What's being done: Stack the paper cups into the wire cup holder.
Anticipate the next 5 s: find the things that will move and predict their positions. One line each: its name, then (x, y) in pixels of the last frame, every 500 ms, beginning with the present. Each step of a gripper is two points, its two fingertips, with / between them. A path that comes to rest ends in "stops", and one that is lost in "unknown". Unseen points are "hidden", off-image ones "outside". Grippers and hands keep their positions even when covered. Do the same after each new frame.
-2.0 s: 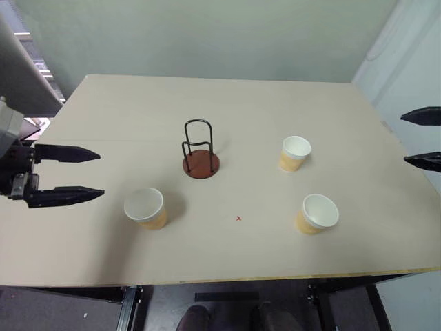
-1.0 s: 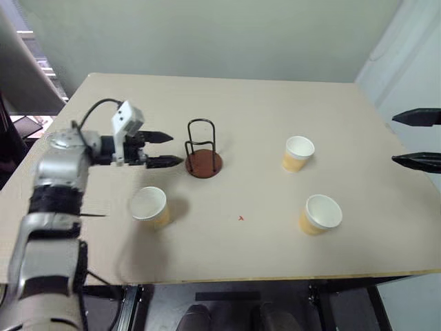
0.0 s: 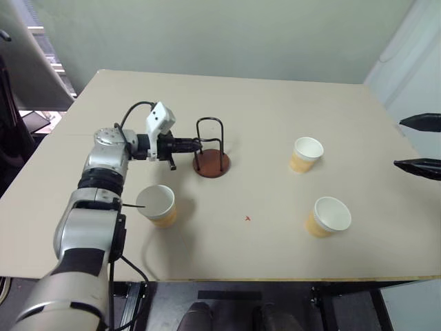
wire cup holder with wooden base: (211, 151) (238, 177) (252, 200) (253, 208) (254, 216) (254, 216) (251, 216) (249, 217) (245, 217) stops
yellow paper cup: (329, 217) (329, 217) (325, 215) (327, 216) (328, 217) (328, 217) (326, 216) (325, 215) (309, 172) (268, 181) (256, 197)
yellow paper cup: (306, 154) (306, 156) (302, 156) (304, 156) (306, 157) (306, 157) (303, 155) (300, 154) (295, 153) stops
yellow paper cup: (157, 206) (160, 205) (158, 206) (159, 206) (161, 205) (160, 205) (156, 207) (154, 208) (149, 210) stops
left gripper: (201, 143)/(202, 147) (227, 166)/(229, 172) (243, 188)/(244, 196) (244, 198)/(247, 210) (245, 208)/(249, 225) (222, 186)/(228, 216) (193, 183)/(196, 220) (172, 189)/(174, 230) (169, 187)/(172, 227) (171, 188)/(174, 226) (172, 188)/(176, 226)
right gripper: (399, 123)/(393, 163) (389, 131)/(385, 171) (380, 139)/(378, 179) (374, 145)/(374, 186) (369, 152)/(370, 194) (352, 183)/(358, 224) (335, 207)/(342, 237) (325, 223)/(327, 233) (327, 174)/(320, 185) (283, 182)/(279, 193) (267, 190)/(272, 202)

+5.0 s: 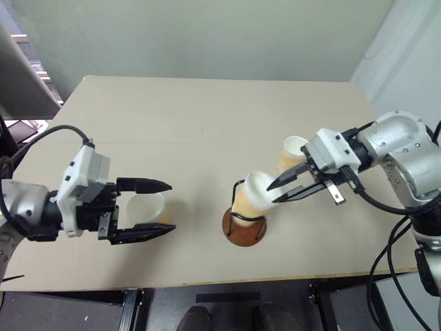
yellow paper cup: (256, 197) (247, 212) (246, 212) (246, 213) (246, 213) (244, 214) (243, 214) (243, 215) (246, 215) (242, 215) (242, 215)
yellow paper cup: (295, 153) (295, 153) (294, 152) (288, 151) (272, 149) (260, 173) (253, 192) (244, 209) (246, 210) (243, 210) (243, 210)
left gripper: (172, 188)/(176, 226) (174, 188)/(178, 226) (175, 190)/(180, 229) (172, 191)/(177, 231) (171, 193)/(177, 233) (173, 194)/(178, 235) (172, 190)/(177, 232) (160, 173)/(165, 216) (151, 187)/(157, 224) (154, 199)/(156, 230) (147, 213)/(153, 230)
right gripper: (267, 190)/(272, 202) (281, 124)/(283, 159) (286, 144)/(287, 172) (289, 146)/(288, 170) (287, 144)/(280, 163) (278, 171)/(270, 186) (264, 190)/(263, 207) (254, 186)/(272, 219) (312, 139)/(329, 186) (365, 108)/(374, 162) (359, 111)/(364, 164)

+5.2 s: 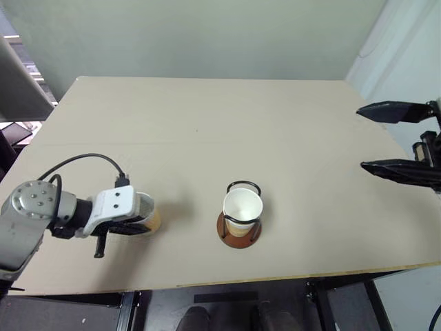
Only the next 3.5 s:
yellow paper cup: (243, 210) (244, 210) (246, 210) (248, 210) stops
yellow paper cup: (140, 214) (164, 188) (207, 166) (233, 166) (243, 181) (248, 192) (252, 198) (253, 205)
left gripper: (145, 218)/(152, 230) (158, 189)/(174, 203) (197, 166)/(215, 185) (224, 166)/(238, 186) (236, 183)/(245, 201) (245, 194)/(247, 215) (254, 187)/(243, 220) (257, 178)/(238, 218)
right gripper: (356, 112)/(360, 164) (355, 118)/(359, 169) (359, 117)/(359, 168) (367, 121)/(362, 174) (372, 125)/(365, 179) (374, 128)/(367, 181) (370, 131)/(364, 183) (362, 133)/(360, 185)

